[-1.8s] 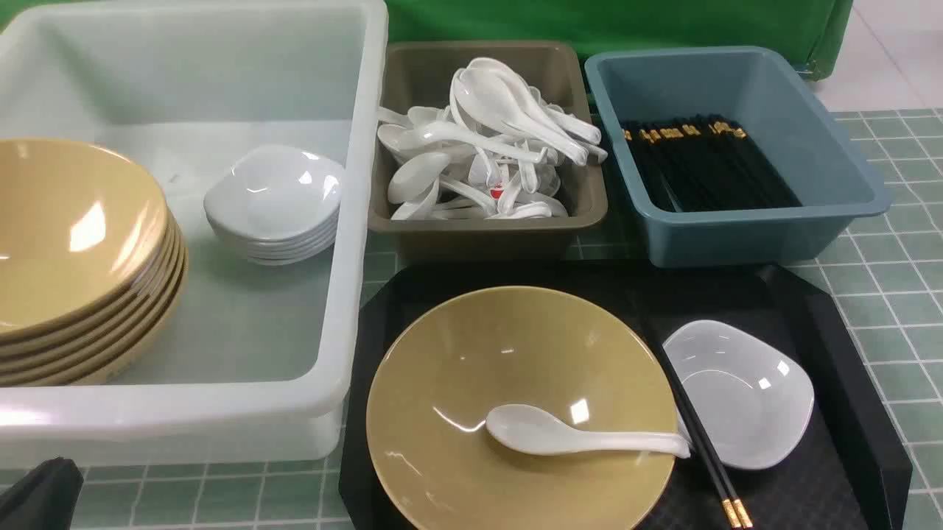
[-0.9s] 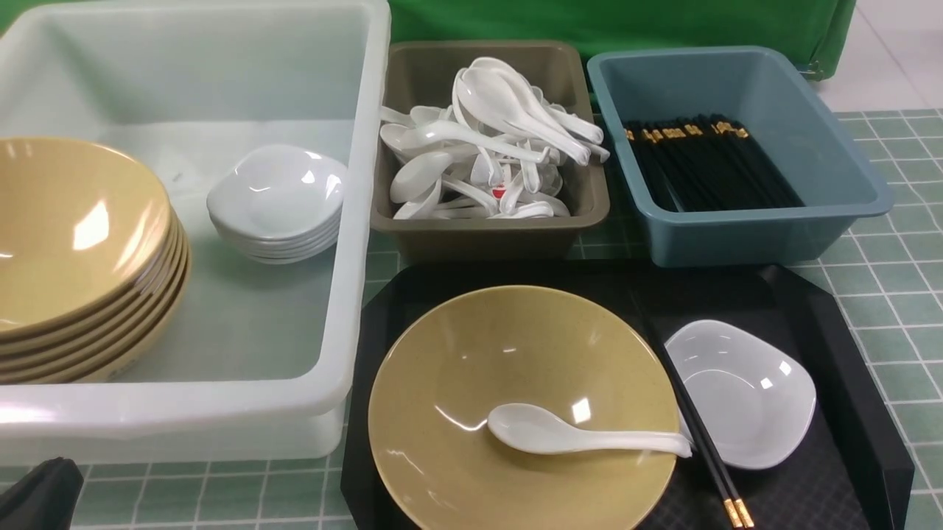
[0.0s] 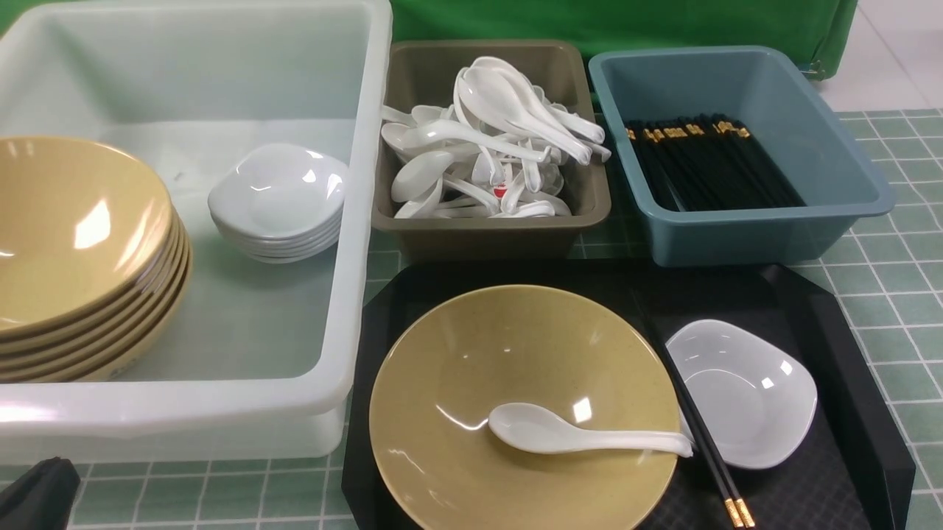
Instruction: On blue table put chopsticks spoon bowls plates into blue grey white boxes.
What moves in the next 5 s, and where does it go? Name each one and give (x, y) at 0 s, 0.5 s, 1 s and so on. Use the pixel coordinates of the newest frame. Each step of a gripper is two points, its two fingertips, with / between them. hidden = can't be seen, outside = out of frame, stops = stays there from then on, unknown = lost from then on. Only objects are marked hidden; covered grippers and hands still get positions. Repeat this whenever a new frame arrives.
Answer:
black chopsticks with gold bands: (690, 409) (690, 409) (690, 409) (690, 409) (690, 409) (690, 409) (690, 409) (697, 410) (717, 414) (757, 392) (767, 157)
robot's left gripper: (57, 482)/(58, 482) (64, 480)/(65, 480) (99, 443)/(99, 442) (82, 403)/(82, 403) (122, 291)/(122, 291) (352, 325)/(352, 326) (372, 318)/(372, 318) (369, 312)/(370, 313) (368, 312)/(369, 313) (368, 313)/(369, 313) (472, 156)/(472, 157)
robot's right gripper: outside outside outside outside outside (747, 396)/(758, 389) (677, 406)/(726, 383) (671, 410)/(720, 390) (690, 412)/(712, 403) (711, 413)/(725, 406) (735, 115)/(752, 110)

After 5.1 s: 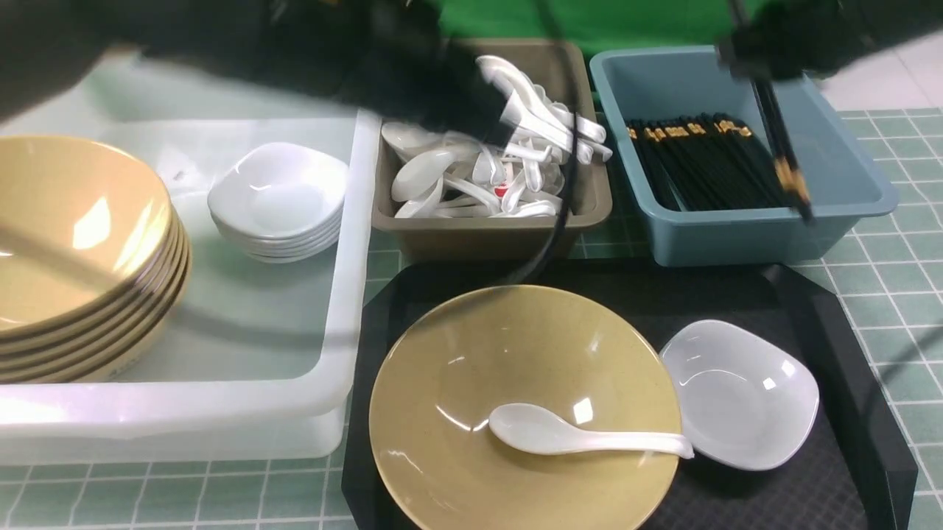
black chopsticks with gold bands: (768, 100) hidden hidden hidden (718, 163) (718, 163) (718, 163) (718, 163) hidden hidden (718, 163)
white soup spoon: (584, 431) (584, 431) (584, 431) (584, 428) (586, 418) (497, 147) (493, 81) (496, 79) (495, 78) (495, 78) hidden
large tan bowl: (523, 411) (523, 411) (523, 411) (526, 411) (533, 411) (535, 411) (535, 411) (535, 411) (534, 390) (532, 355) (469, 209)
robot's left gripper: (497, 100)/(498, 100) (517, 47)/(518, 48) (341, 211)/(342, 212) (304, 390)/(305, 391) (320, 337)/(320, 338) (330, 304)/(331, 305) (360, 322)/(361, 322) (403, 204)/(406, 206) (465, 272)/(502, 311) (477, 330)/(482, 333) (352, 132)/(354, 133)
robot's right gripper: (731, 69)/(748, 65) (707, 103)/(742, 101) (608, 193)/(655, 154) (583, 454)/(591, 385) (589, 469)/(596, 428) (494, 190)/(509, 165) (465, 23)/outside (573, 43)/(610, 11) (703, 160)/(707, 156) (725, 201)/(728, 197) (506, 136)/(509, 129)

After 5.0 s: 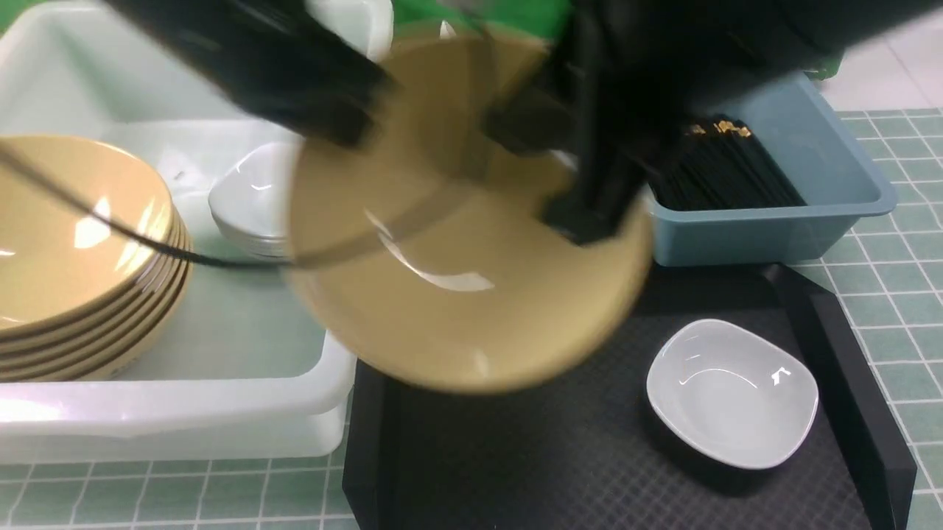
large tan bowl: (469, 209) (192, 211) (29, 215) stops
small white dish: (734, 393) (734, 393) (734, 393) (734, 393) (734, 393) (737, 399) (640, 243) (362, 105) (256, 131) (278, 178) (277, 188)
robot's left gripper: (352, 132)/(354, 133) outside outside (89, 80)/(181, 76) (570, 308)/(632, 340) (654, 370)/(707, 399) (628, 273)/(629, 274) (200, 16)/(202, 16) (228, 126)/(230, 127) (211, 120)/(255, 131) (100, 2)/(104, 3)
robot's right gripper: (506, 136)/(509, 129) (365, 160)/(368, 152) (377, 173)/(379, 165) (541, 169)/(544, 163) (889, 312)/(894, 306) outside (894, 274)/(900, 269) (500, 116)/(504, 108) (481, 122)/(486, 115) (513, 136)/(518, 127) (644, 222)/(651, 212)

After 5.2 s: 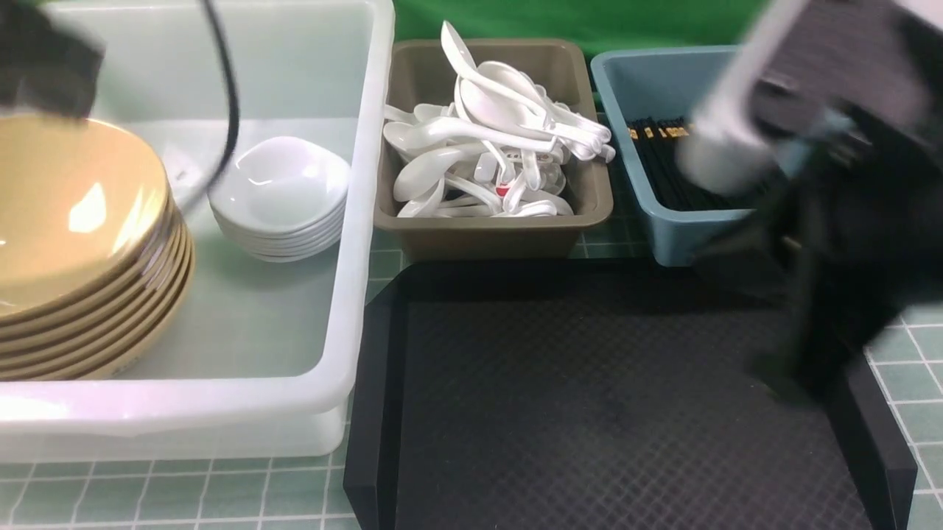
robot's left gripper: (73, 108)/(74, 108) (49, 429)/(50, 429) (23, 472)/(24, 473) (23, 472)/(23, 472) (23, 470)/(23, 470) (23, 470)/(23, 470) (23, 470)/(23, 470) (23, 427)/(23, 427) (64, 476)/(64, 476) stops
robot's right gripper: (706, 265)/(712, 256) (777, 310)/(784, 301) (773, 317)/(780, 307) (772, 343)/(779, 331) outside outside stops

